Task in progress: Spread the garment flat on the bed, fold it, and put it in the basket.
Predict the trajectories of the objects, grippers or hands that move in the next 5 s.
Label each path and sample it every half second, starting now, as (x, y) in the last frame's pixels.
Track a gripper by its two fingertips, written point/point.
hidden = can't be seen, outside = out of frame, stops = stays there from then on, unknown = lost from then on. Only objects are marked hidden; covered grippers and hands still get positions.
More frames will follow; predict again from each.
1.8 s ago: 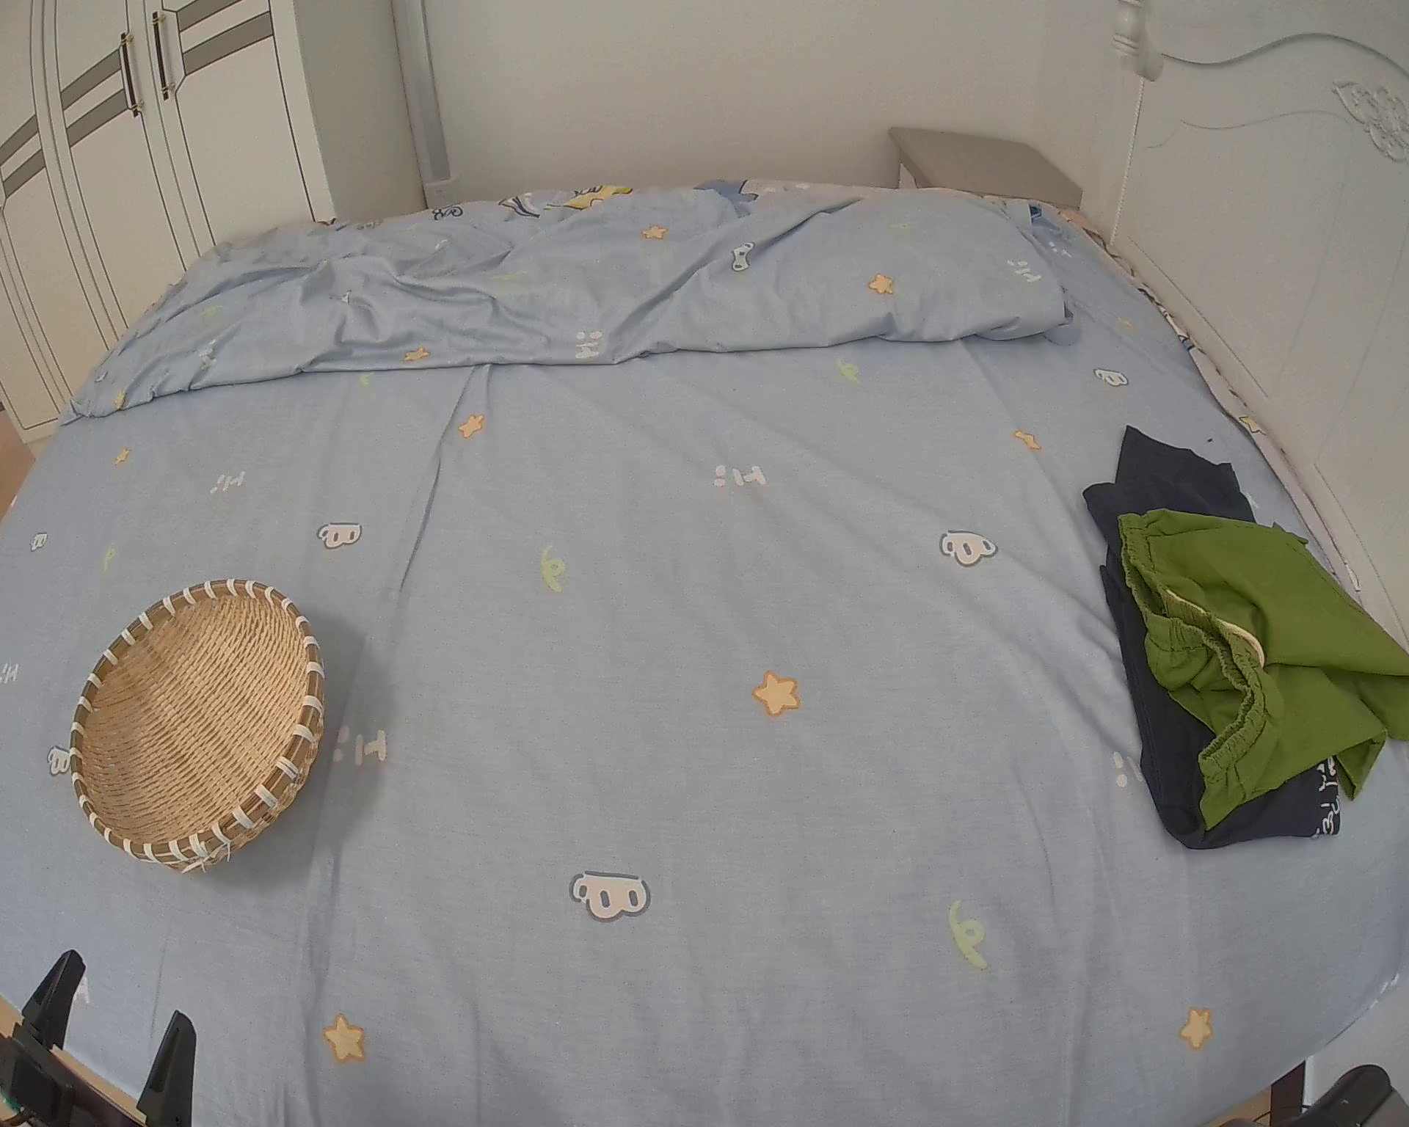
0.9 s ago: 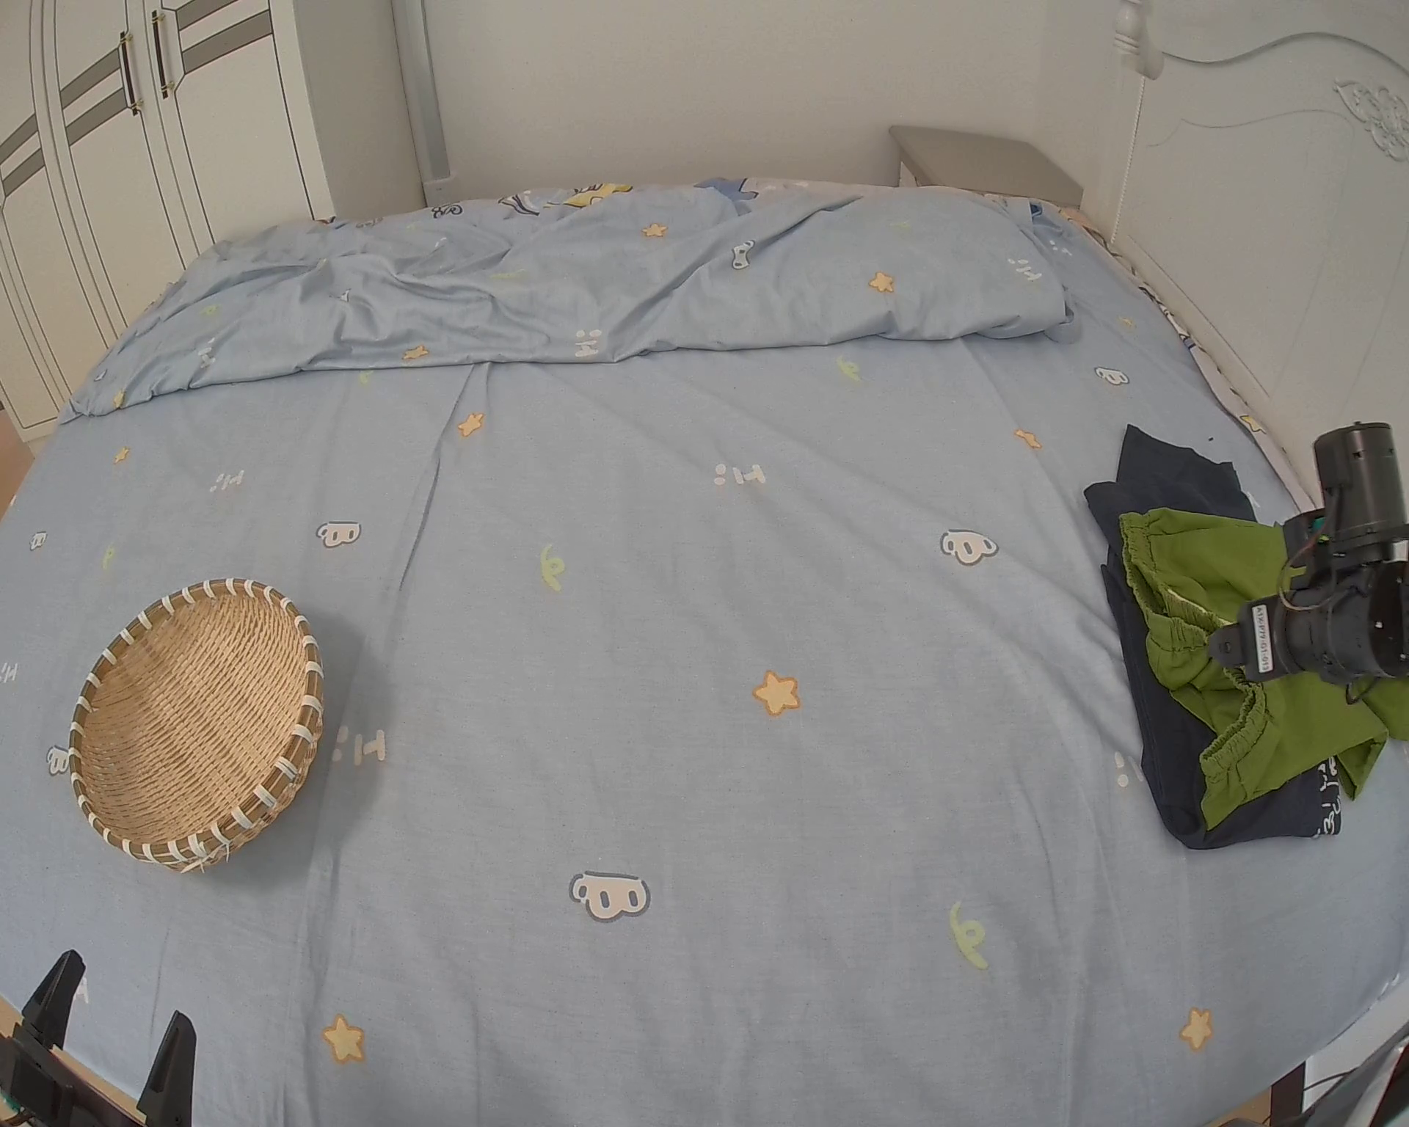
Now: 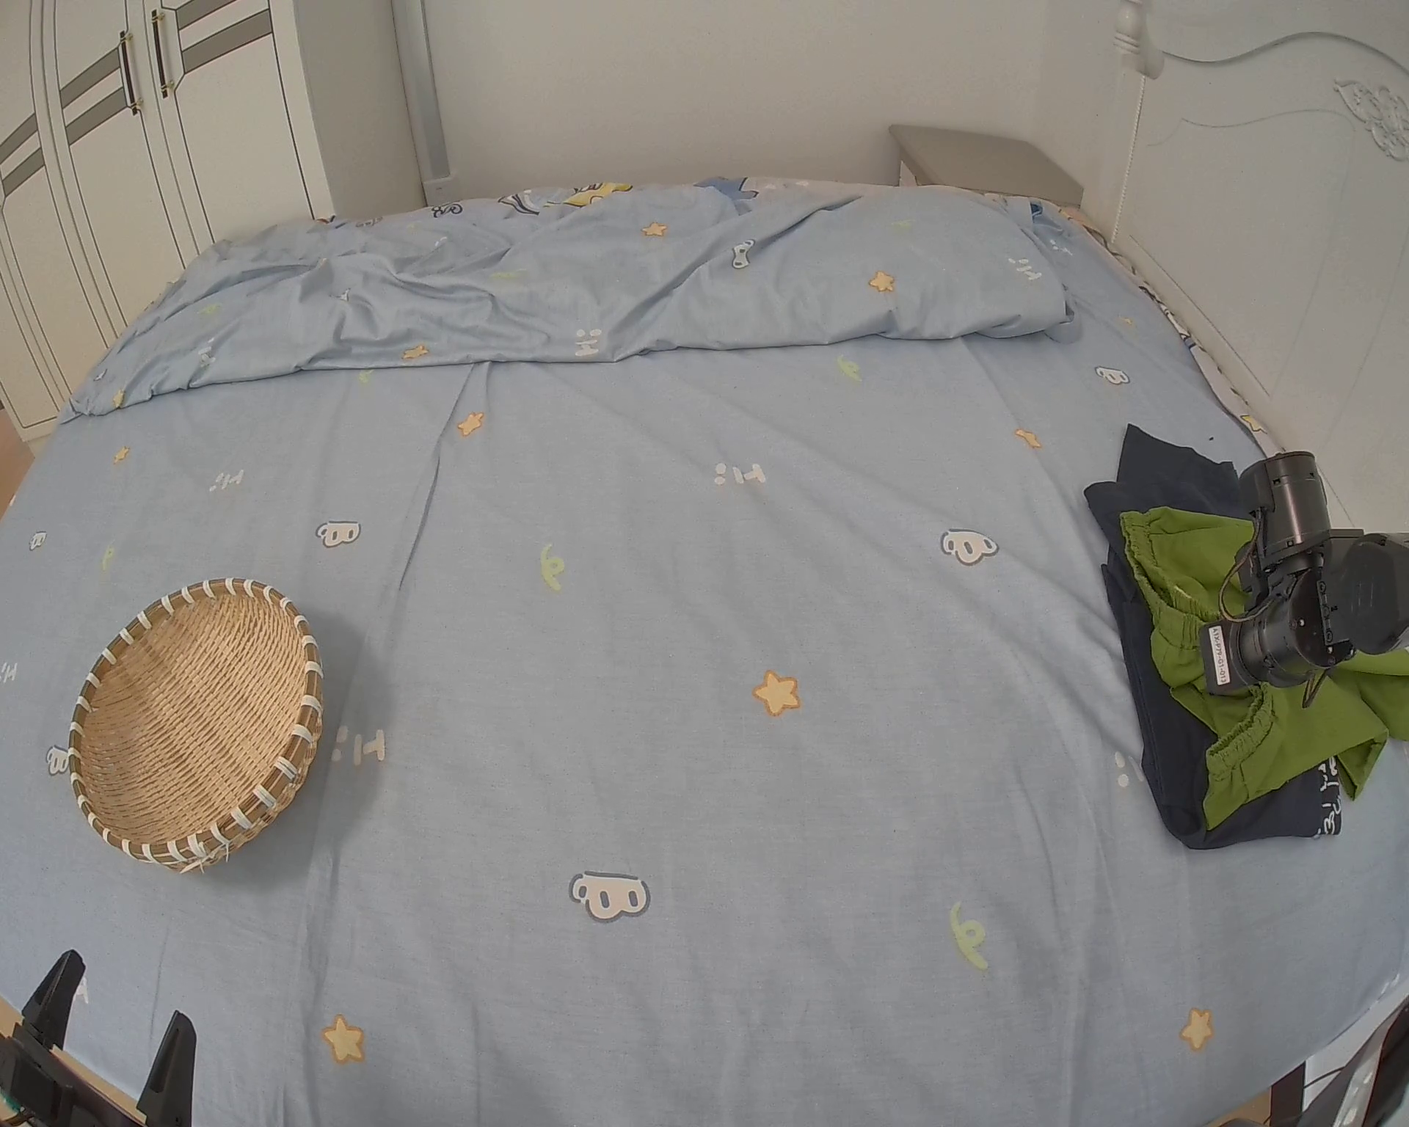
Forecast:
green drawstring shorts: (1268, 658) (1268, 652) (1204, 670) (1007, 744) (876, 799) (839, 817) stops
robot's left gripper: (72, 947)/(174, 1010) (72, 947)/(174, 1010) (72, 947)/(174, 1010) (72, 947)/(174, 1010) (72, 947)/(175, 1010) (71, 945)/(174, 1009) (27, 863)/(115, 970) (244, 822)/(316, 892) (466, 874)/(536, 915) (511, 904)/(574, 940) (543, 934)/(548, 937)
robot's right gripper: (1224, 656)/(1239, 652) (1215, 629)/(1225, 625) (1086, 594)/(1098, 595) (841, 631)/(859, 631) (600, 663)/(639, 662) (539, 766)/(696, 746) (695, 728)/(845, 722) (930, 723)/(1038, 730) (1054, 719)/(1132, 734) (1094, 715)/(1162, 732) (1087, 734)/(1156, 747)

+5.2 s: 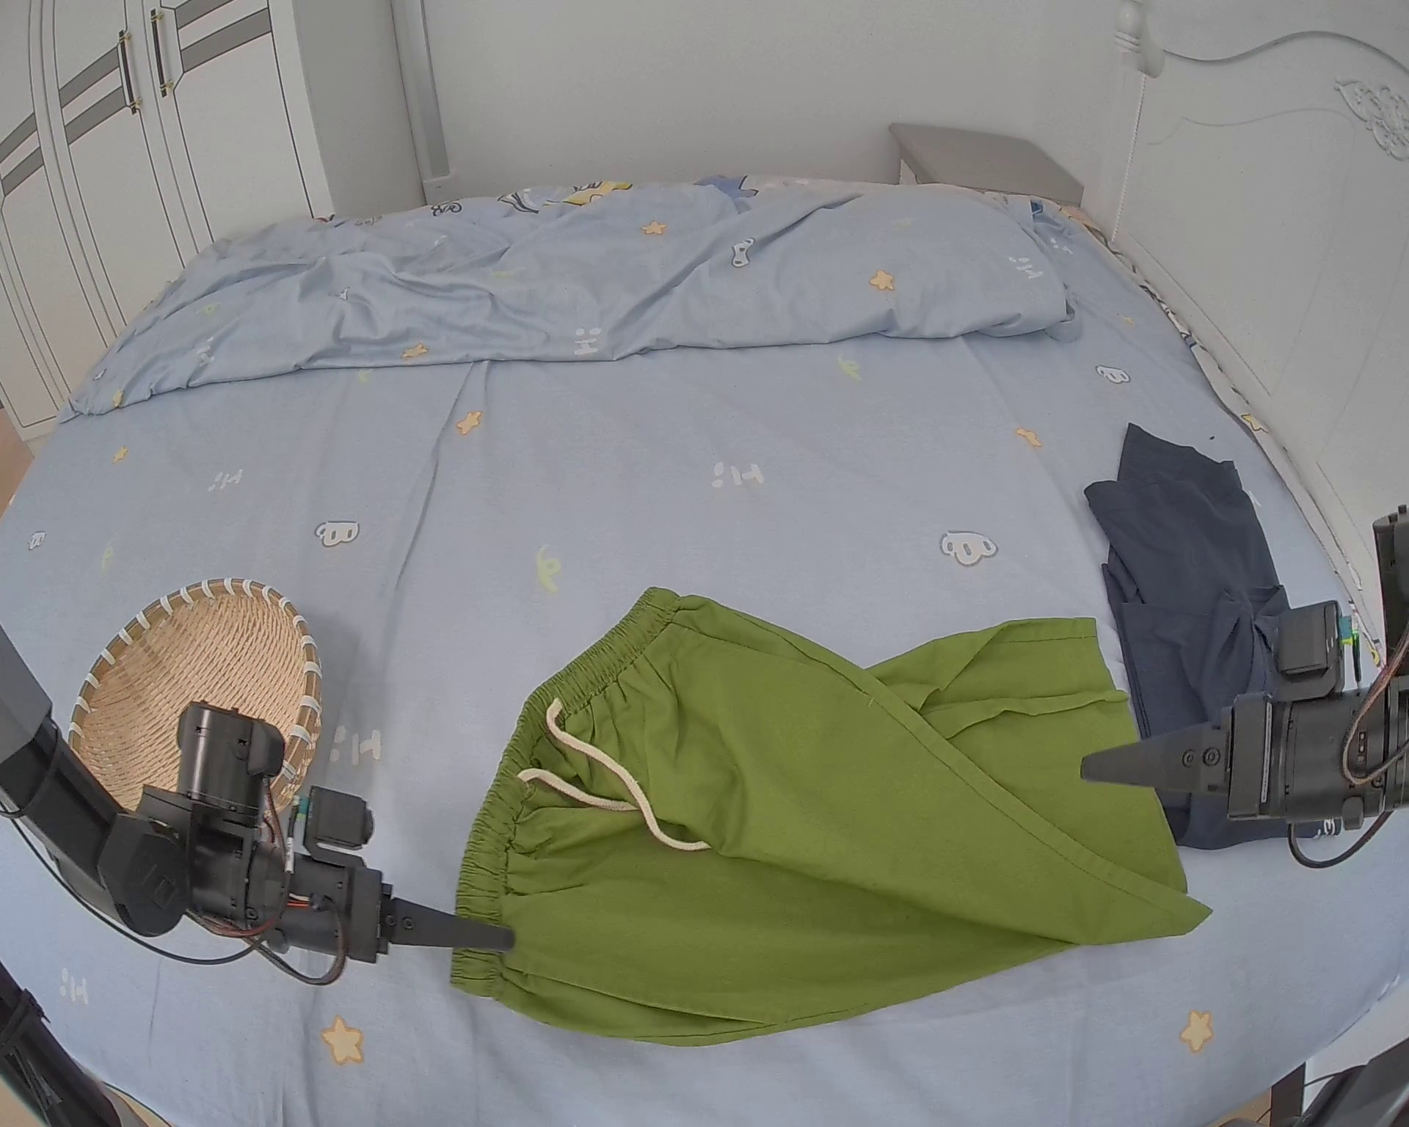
green drawstring shorts: (826, 819) (763, 860) (748, 872) (748, 871) (748, 870) (755, 858) (768, 831) (769, 831) (763, 846) stops
robot's left gripper: (498, 929)/(501, 930) (407, 984)/(408, 983) (404, 998)/(406, 998) (403, 993)/(405, 994) (403, 995)/(405, 996) (403, 1000)/(405, 1001) (401, 1006)/(404, 1007) (400, 1007)/(403, 1008) (400, 1007)/(402, 1008) (400, 1008)/(403, 1009) (403, 1017)/(407, 1020)
robot's right gripper: (1081, 767)/(1151, 774) (1122, 904)/(1194, 874) (1125, 956)/(1199, 899) (1055, 956)/(1130, 896) (1072, 936)/(1076, 933) (1081, 694)/(1086, 692) (1054, 463)/(1059, 463) (1041, 486)/(1053, 486) (1014, 484)/(1090, 480) (1099, 652)/(1160, 650) (1105, 890)/(1153, 881)

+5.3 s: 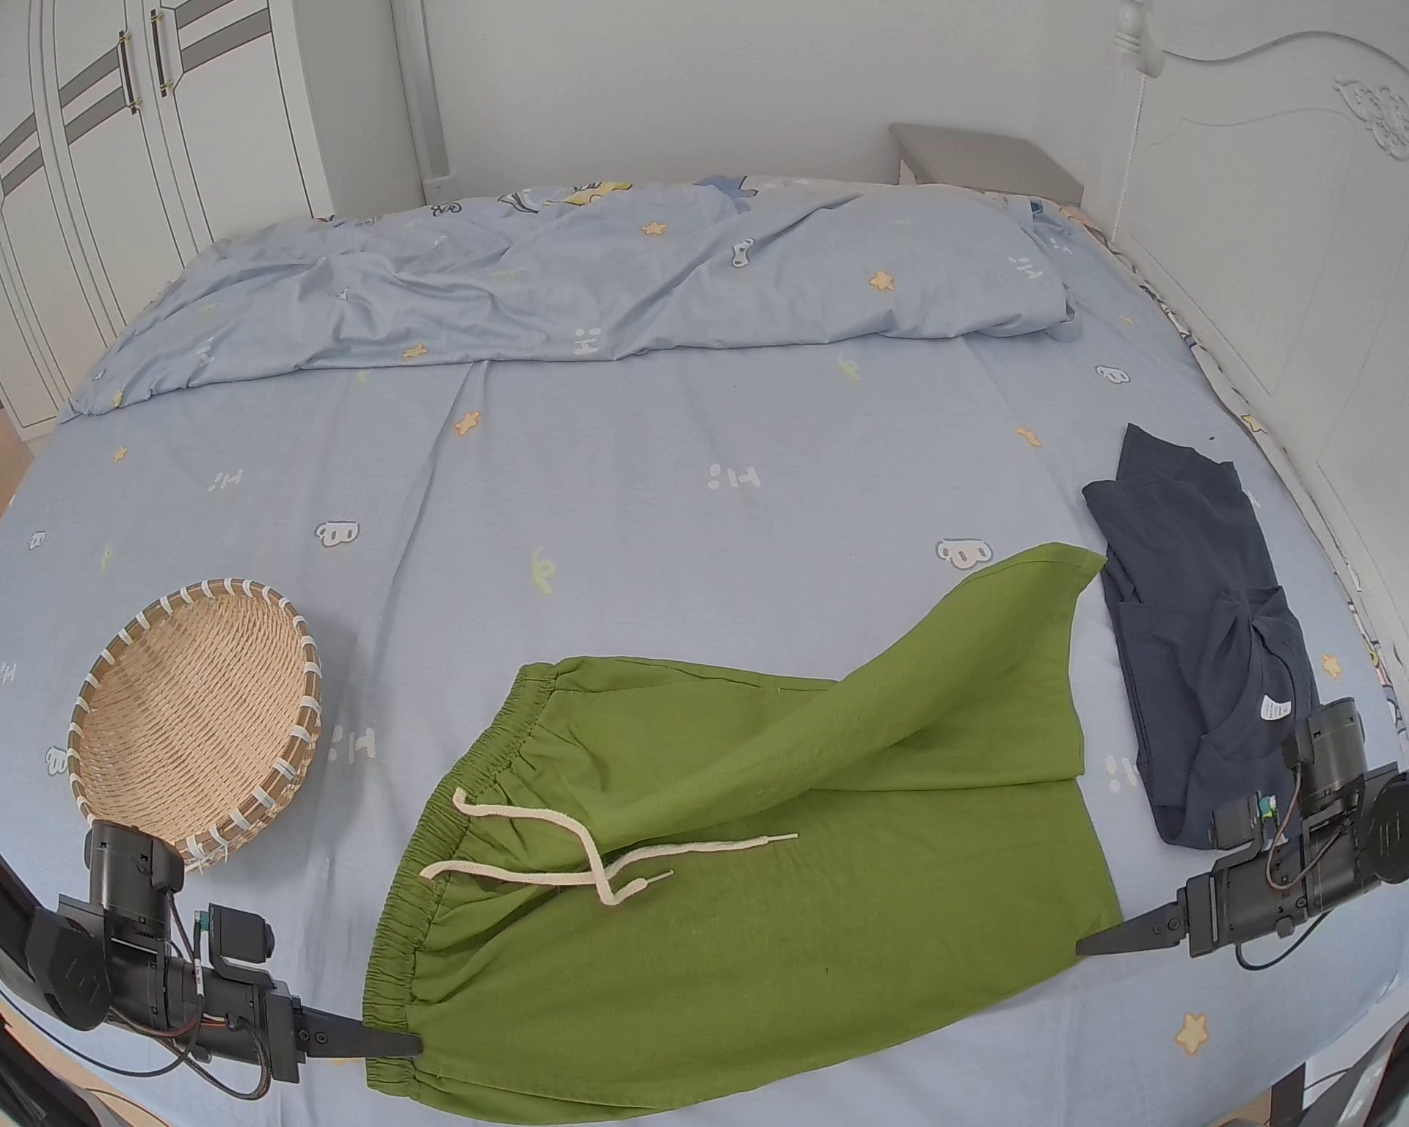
green drawstring shorts: (760, 858) (760, 858) (760, 858) (760, 858) (767, 870) (775, 901) (777, 918) stops
robot's left gripper: (407, 1034)/(410, 1037) (408, 1035)/(411, 1037) (409, 1036)/(413, 1039) (410, 1036)/(414, 1038) (407, 1032)/(410, 1035) (393, 1044)/(398, 1047) (393, 1075)/(409, 1084) (368, 1035)/(415, 1057) (342, 798)/(386, 794) (446, 634)/(507, 612) (497, 694)/(560, 675)
robot's right gripper: (1074, 945)/(1120, 931) (1061, 962)/(1108, 948) (1066, 942)/(1112, 933) (1054, 920)/(1089, 920) (1081, 931)/(1084, 932) (1089, 1044)/(1093, 1043) (1086, 1052)/(1095, 1048) (1078, 1027)/(1129, 1004) (1127, 854)/(1175, 831) (1123, 632)/(1173, 620) (1102, 641)/(1153, 632)

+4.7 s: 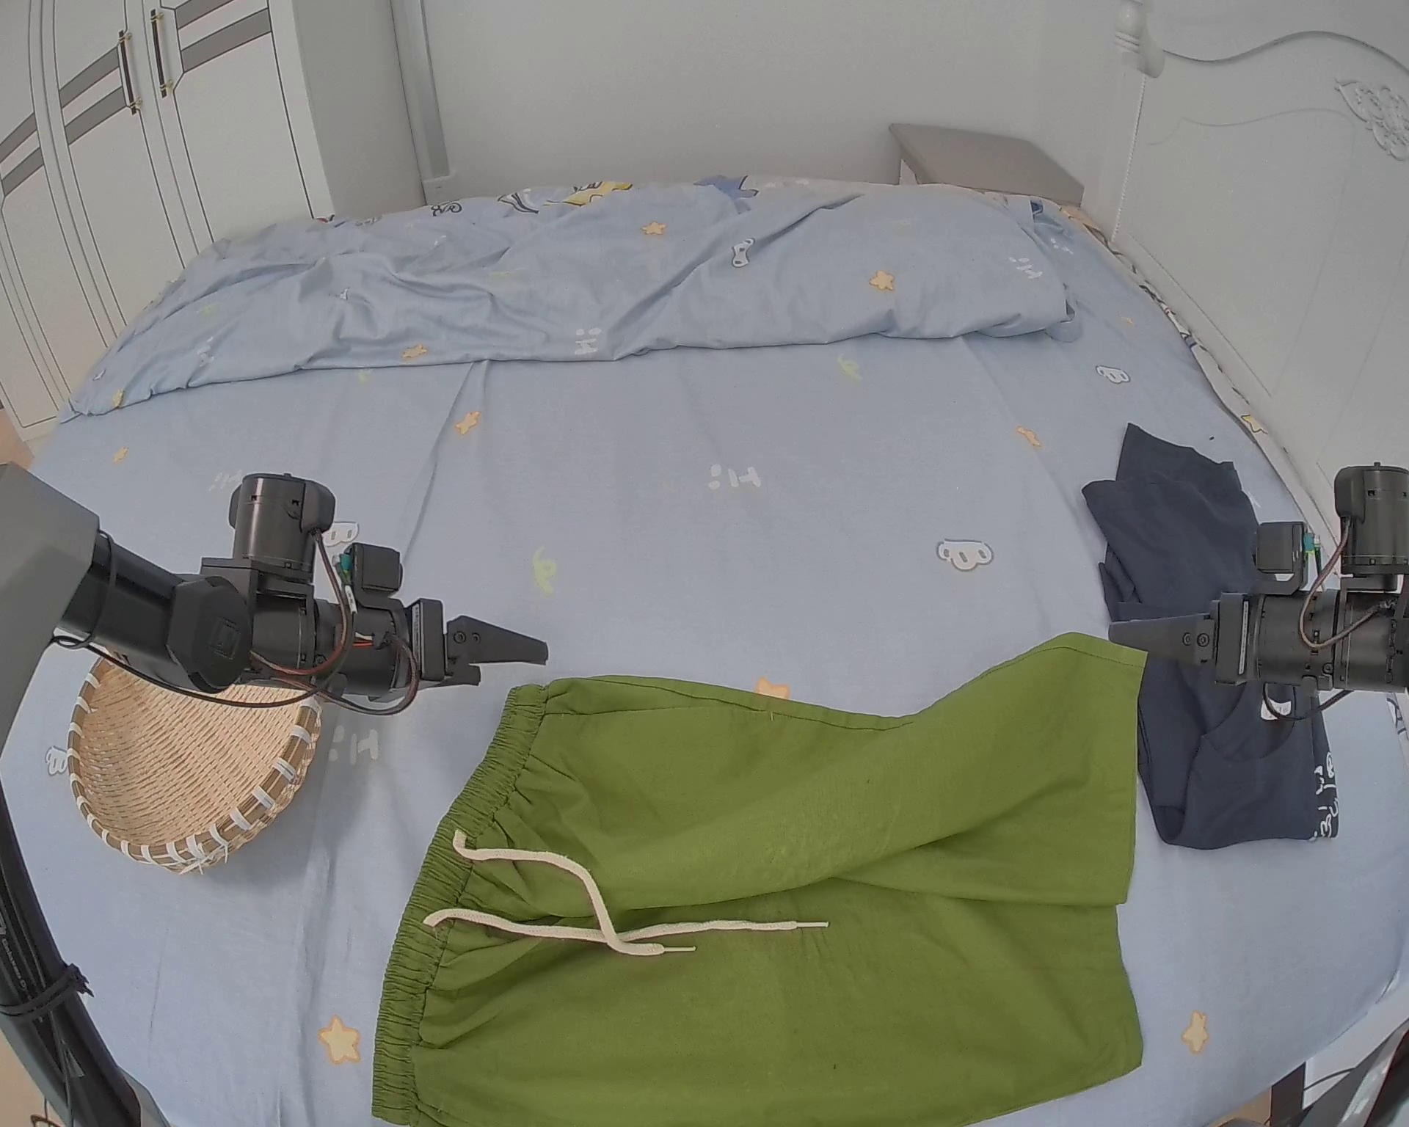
green drawstring shorts: (777, 918) (777, 918) (777, 918) (766, 909) (766, 909) (765, 902) (761, 875) (760, 834) (759, 805) (757, 792) (757, 807)
robot's left gripper: (473, 666)/(535, 645) (509, 703)/(571, 685) (540, 707)/(547, 705) (499, 680)/(506, 678) (500, 676)/(507, 673) (498, 673)/(505, 671) (458, 646)/(465, 643) (414, 612)/(421, 610) (412, 581)/(418, 579) (414, 573)/(420, 571) (400, 580)/(453, 560)
robot's right gripper: (1108, 633)/(1158, 624) (1101, 642)/(1152, 634) (1101, 643)/(1152, 635) (1091, 666)/(1142, 664) (1065, 683)/(1115, 684) (1076, 682)/(1080, 682) (1050, 593)/(1054, 594) (1025, 504)/(1029, 505) (1017, 466)/(1021, 467) (1002, 454)/(1007, 454) (962, 472)/(1024, 482)

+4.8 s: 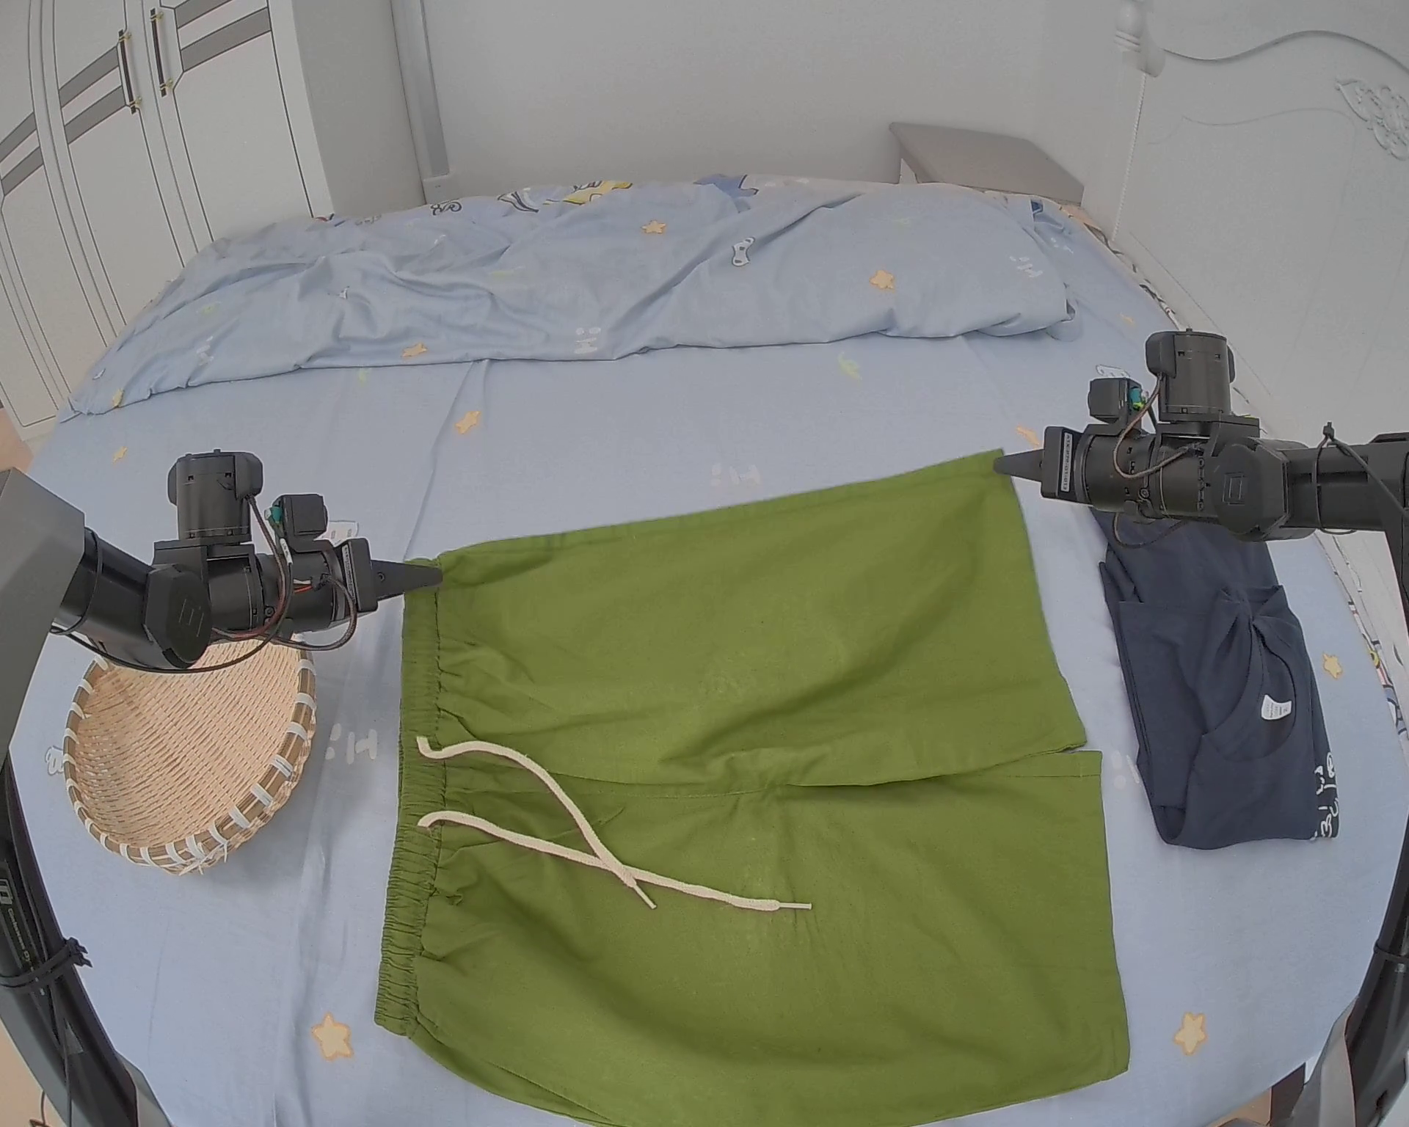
robot's left gripper: (412, 576)/(430, 570) (395, 578)/(452, 557) (349, 656)/(416, 636) (358, 930)/(423, 931) (378, 992)/(439, 997) (381, 1005)/(442, 1008) (391, 993)/(450, 997) (409, 1011)/(414, 1010) (387, 1000)/(392, 1000) stops
robot's right gripper: (993, 467)/(1010, 469) (972, 485)/(1038, 497) (1046, 600)/(1113, 616) (1090, 761)/(1153, 762) (1105, 767)/(1165, 764) (1104, 772)/(1165, 768) (1104, 774)/(1165, 770) (1100, 823)/(1162, 814) (1084, 1001)/(1146, 973) (1064, 1068)/(1119, 1038) (1048, 1078)/(1103, 1053)

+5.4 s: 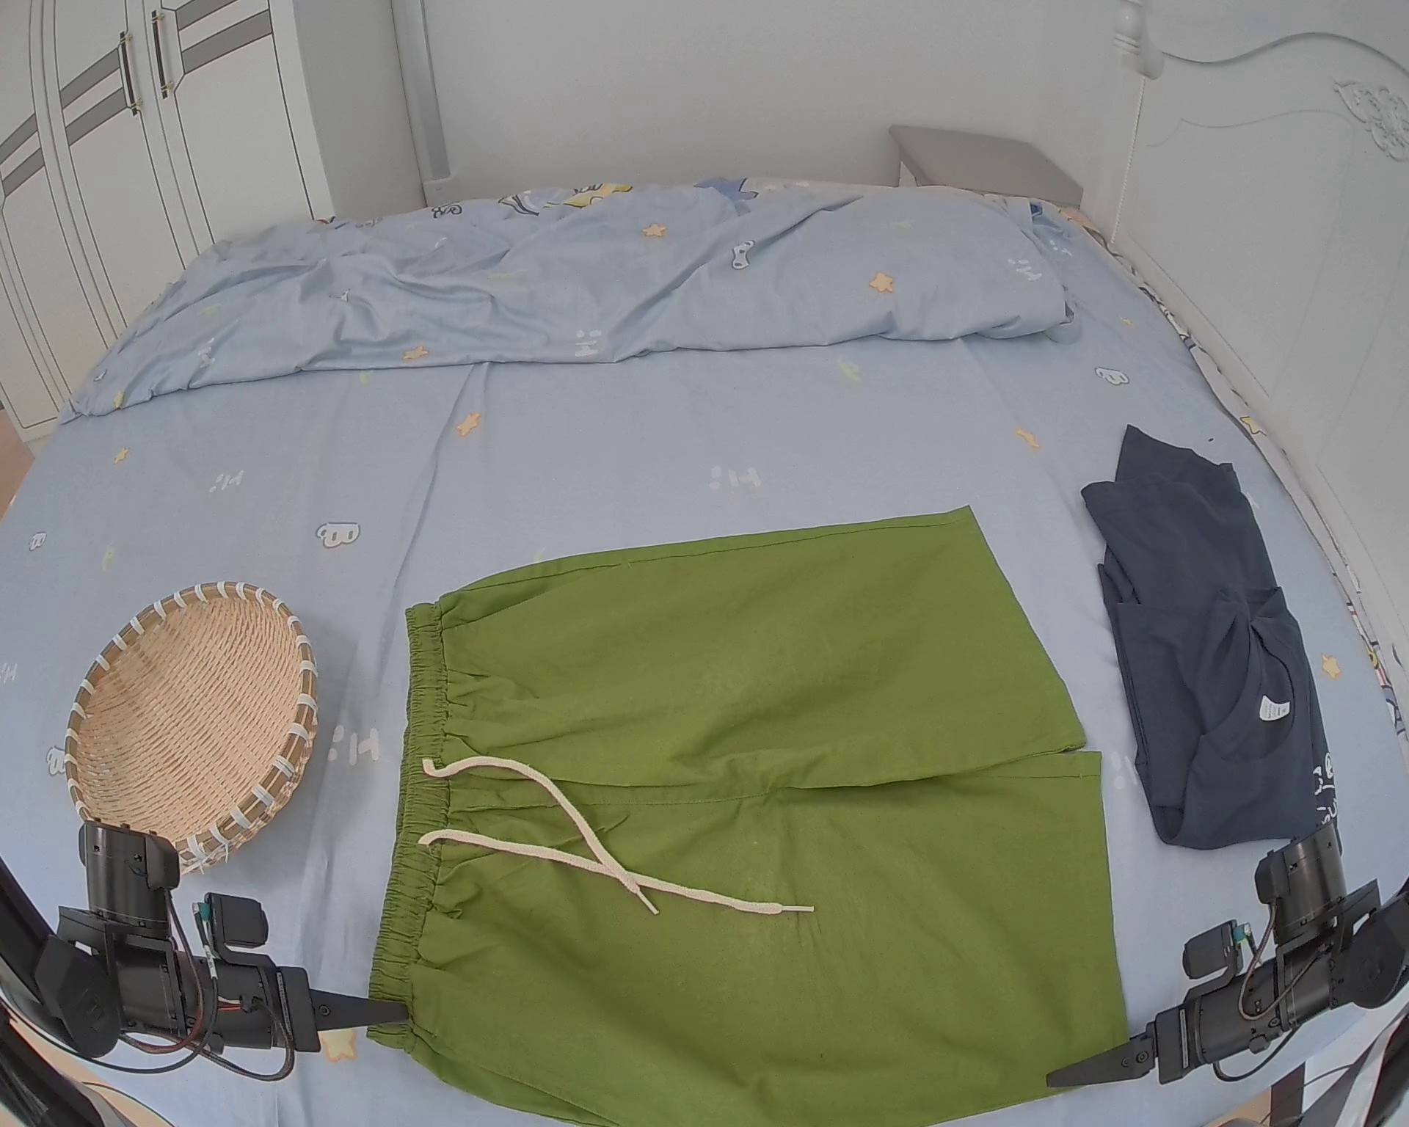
green drawstring shorts: (753, 819) (754, 823) (754, 827) (755, 798) (753, 722) (765, 674) (754, 669) (761, 683) (766, 680) (768, 671) (757, 658)
robot's left gripper: (392, 1003)/(397, 1003) (388, 1002)/(393, 1002) (371, 1024)/(376, 1025) (377, 960)/(381, 958) (352, 757)/(356, 754) (361, 641)/(365, 636) (362, 611)/(366, 606) stops
robot's right gripper: (1043, 1081)/(1096, 1057) (1071, 1080)/(1078, 1078) (1089, 1082)/(1095, 1079) (1113, 974)/(1119, 972) (1157, 733)/(1162, 734) (1128, 517)/(1134, 522) (1074, 473)/(1081, 479) (1096, 578)/(1103, 582) (1161, 622)/(1166, 624) (1100, 504)/(1106, 509) (1043, 471)/(1050, 474)

